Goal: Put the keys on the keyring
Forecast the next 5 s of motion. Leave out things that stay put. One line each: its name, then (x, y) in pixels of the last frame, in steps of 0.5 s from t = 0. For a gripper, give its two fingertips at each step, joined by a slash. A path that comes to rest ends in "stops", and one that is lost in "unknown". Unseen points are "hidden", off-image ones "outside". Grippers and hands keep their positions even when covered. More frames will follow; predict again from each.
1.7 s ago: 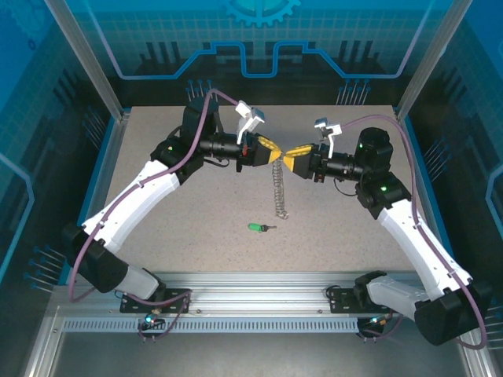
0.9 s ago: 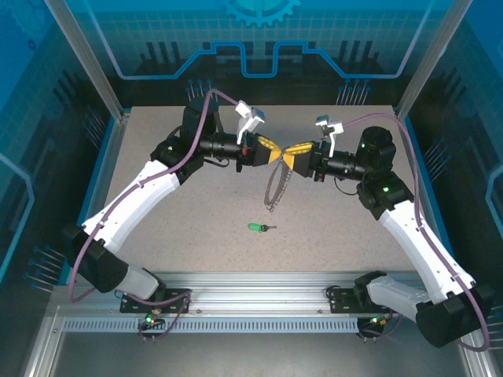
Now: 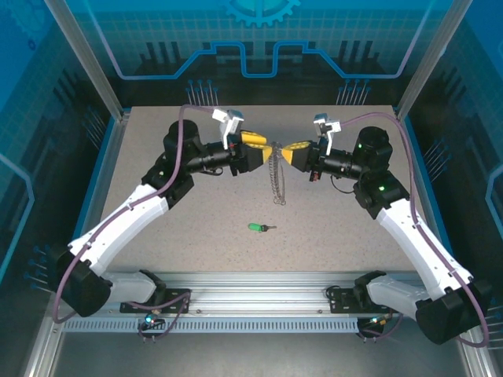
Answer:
large metal keyring with small rings: (277, 173) (276, 172) (275, 172) (276, 173) (277, 175) (280, 174) (282, 172) (282, 177) (282, 183) stops
robot's left gripper: (266, 141)/(271, 149) (268, 138)/(271, 144) (277, 142)/(280, 148) (281, 142)/(282, 145) (282, 143)/(283, 145) (282, 144)/(282, 144) (284, 150)/(284, 151) (287, 148)/(287, 149) (285, 159)/(286, 159) stops
robot's right gripper: (284, 151)/(284, 151) (286, 140)/(286, 140) (284, 142)/(284, 142) (285, 143)/(285, 143) (286, 144)/(287, 144) (287, 144)/(287, 143) (298, 142)/(301, 138) (301, 158)/(304, 153) (294, 163)/(296, 157) (290, 161)/(292, 158) (288, 159)/(288, 159)

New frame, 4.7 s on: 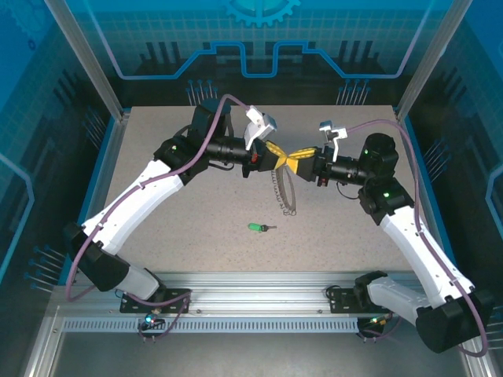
large metal keyring with small rings: (284, 186) (279, 186) (281, 187) (282, 180) (282, 173) (280, 175) (281, 177) (284, 175) (287, 176) (289, 179) (288, 183)
robot's left gripper: (286, 158)/(286, 159) (285, 158)/(285, 158) (285, 157)/(285, 158) (274, 142)/(281, 154) (271, 146)/(276, 153) (279, 147)/(282, 152) (281, 148)/(284, 152) (283, 149)/(285, 152) (286, 151)/(287, 151) (290, 154)/(290, 154) (288, 156)/(288, 157)
robot's right gripper: (288, 161)/(290, 158) (288, 159)/(288, 159) (288, 158)/(288, 158) (288, 156)/(288, 156) (290, 150)/(290, 150) (293, 148)/(293, 148) (293, 147)/(293, 147) (293, 148)/(293, 147) (293, 147)/(293, 147) (304, 155)/(313, 147) (306, 170)/(312, 161)

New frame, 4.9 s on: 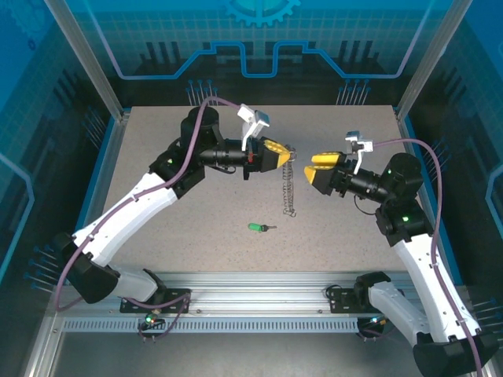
large metal keyring with small rings: (288, 181) (286, 194) (285, 196) (286, 189) (285, 178) (290, 174) (288, 176) (289, 176) (288, 175) (286, 176) (291, 179)
robot's left gripper: (289, 155)/(289, 156) (287, 168)/(287, 168) (287, 168)/(287, 169) (285, 159)/(287, 166) (266, 148)/(270, 155) (284, 146)/(286, 151) (290, 148)/(292, 152) (288, 144)/(290, 149) (289, 144)/(290, 148) (290, 150)/(291, 151) (292, 157)/(292, 157)
robot's right gripper: (307, 168)/(313, 159) (301, 170)/(304, 163) (293, 170)/(294, 165) (292, 164)/(292, 164) (296, 152)/(296, 152) (297, 146)/(297, 146) (296, 149)/(296, 149) (296, 149)/(296, 149) (296, 149)/(296, 149) (296, 149)/(296, 148) (306, 153)/(311, 147)

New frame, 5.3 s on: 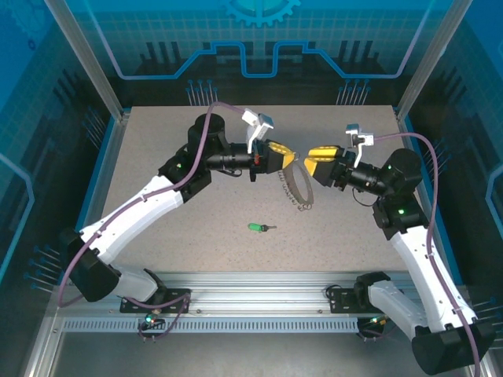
large metal keyring with small rings: (296, 182) (293, 189) (292, 191) (291, 193) (284, 184) (291, 182) (296, 183) (292, 183) (291, 183) (294, 182) (283, 173)
robot's left gripper: (293, 156)/(293, 157) (293, 168)/(293, 168) (294, 166)/(294, 167) (294, 165)/(294, 165) (280, 152)/(284, 161) (281, 148)/(284, 154) (290, 151)/(292, 156) (295, 156)/(296, 159) (296, 157)/(296, 157) (292, 160)/(292, 161) (282, 151)/(283, 152)
robot's right gripper: (307, 160)/(310, 153) (303, 164)/(305, 158) (299, 168)/(300, 164) (297, 166)/(297, 166) (298, 162)/(298, 161) (298, 158)/(298, 158) (298, 157)/(298, 157) (298, 157)/(299, 157) (299, 156)/(299, 156) (313, 167)/(324, 161) (308, 187)/(323, 189)

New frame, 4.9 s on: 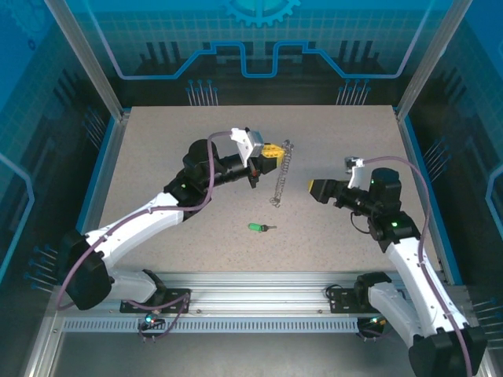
large metal keyring with small rings: (283, 174) (281, 173) (265, 172) (250, 173) (237, 178) (230, 182) (225, 185) (226, 192) (229, 198) (227, 200) (226, 201)
key with green tag: (262, 228) (262, 228) (262, 228) (262, 228) hidden (283, 232) (288, 236) (288, 236) hidden (286, 226) (286, 226)
robot's left gripper: (283, 152)/(284, 153) (282, 149)/(282, 149) (274, 150)/(274, 151) (238, 151)/(238, 152) (222, 158)/(222, 158) (218, 160)/(218, 161) (219, 164)/(219, 164) (222, 173)/(222, 174) (222, 178)/(222, 178) (219, 182)/(219, 183) (220, 184)/(221, 184)
robot's right gripper: (310, 182)/(325, 183) (304, 193)/(320, 196) (283, 219)/(301, 216) (271, 235)/(287, 230) (250, 232)/(261, 228) (278, 229)/(288, 227) (284, 226)/(298, 225) (281, 236)/(296, 237) (276, 237)/(291, 239) (275, 228)/(289, 230) (278, 211)/(291, 213)

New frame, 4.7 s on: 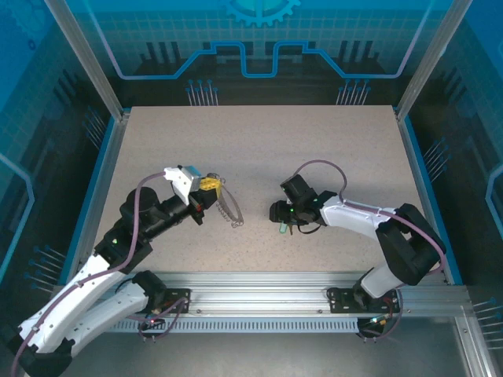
large metal keyring with small rings: (226, 201) (226, 202) (225, 202) (226, 200) (227, 199) (227, 202) (230, 200) (235, 199) (245, 200) (253, 198) (260, 196)
key with green tag: (286, 226) (286, 226) (286, 226) (286, 226) (286, 226) (285, 226) (285, 227) (282, 210) (281, 177) (279, 172) (275, 175)
robot's left gripper: (220, 182)/(220, 183) (220, 183)/(221, 184) (218, 182)/(218, 183) (219, 182)/(220, 182) (221, 180)/(222, 181) (222, 180)/(222, 180) (223, 180)/(223, 180) (225, 181)/(226, 181) (236, 181)/(236, 182) (254, 171)/(254, 171) (265, 170)/(265, 171)
robot's right gripper: (274, 215)/(287, 217) (279, 206)/(292, 208) (284, 212)/(293, 215) (283, 219)/(291, 224) (285, 218)/(292, 223) (284, 218)/(290, 223) (286, 220)/(288, 221) (286, 210)/(286, 210) (281, 166)/(281, 166) (287, 163)/(287, 163) (281, 169)/(281, 169)

